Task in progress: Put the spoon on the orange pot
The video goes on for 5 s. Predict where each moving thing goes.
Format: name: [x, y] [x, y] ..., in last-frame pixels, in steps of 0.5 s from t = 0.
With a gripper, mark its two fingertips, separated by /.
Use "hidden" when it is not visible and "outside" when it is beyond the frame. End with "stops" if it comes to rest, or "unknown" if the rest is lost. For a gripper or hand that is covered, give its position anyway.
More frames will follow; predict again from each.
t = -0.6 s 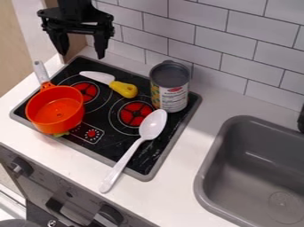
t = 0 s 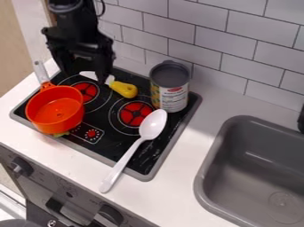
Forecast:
white plastic spoon: [136, 145] [136, 145] [136, 145] [136, 145] [135, 147] [131, 146] [104, 129] [43, 110] [31, 108] [33, 110] [34, 113]
black robot gripper: [67, 76]/[102, 84] [84, 103]/[117, 116] [102, 130]/[132, 148] [111, 145]/[136, 162] [115, 153]/[133, 164] [118, 157]/[127, 163] [90, 138]/[99, 144] [26, 119]/[36, 124] [16, 113]/[26, 118] [19, 113]/[29, 118] [20, 115]/[31, 121]

